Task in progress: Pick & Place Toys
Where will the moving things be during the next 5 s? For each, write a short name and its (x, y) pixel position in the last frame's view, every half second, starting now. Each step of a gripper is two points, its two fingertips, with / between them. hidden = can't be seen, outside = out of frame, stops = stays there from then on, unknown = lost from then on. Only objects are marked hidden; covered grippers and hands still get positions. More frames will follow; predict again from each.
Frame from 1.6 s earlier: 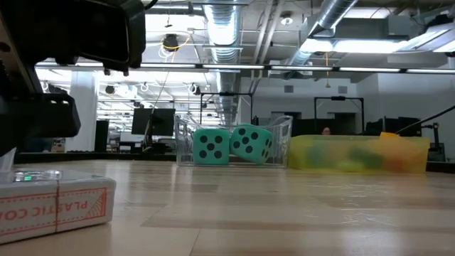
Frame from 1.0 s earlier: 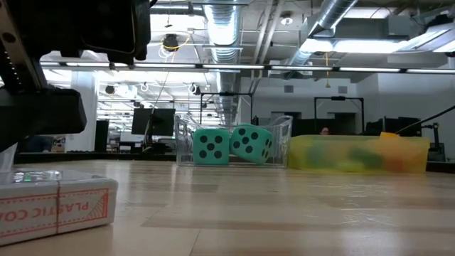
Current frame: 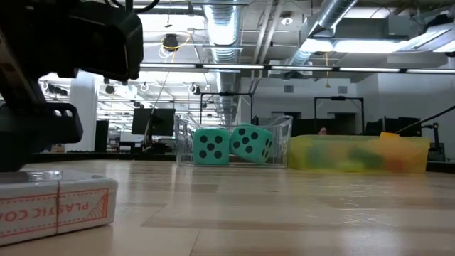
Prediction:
white and red playing card box: (51, 206) (51, 207) (51, 209) (51, 211) (36, 208) (33, 208) (33, 208) (33, 208) (33, 208) (36, 203) (47, 181)
robot's left gripper: outside outside outside outside outside (2, 161)/outside (27, 26)/outside outside outside outside (42, 159)/outside

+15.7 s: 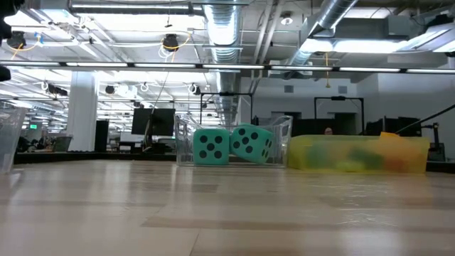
robot's left gripper: outside outside outside outside outside outside (117, 14)/(117, 14) (116, 48)/(116, 48) (106, 52)/(106, 52) (109, 56)/(109, 56) (110, 48)/(110, 48)

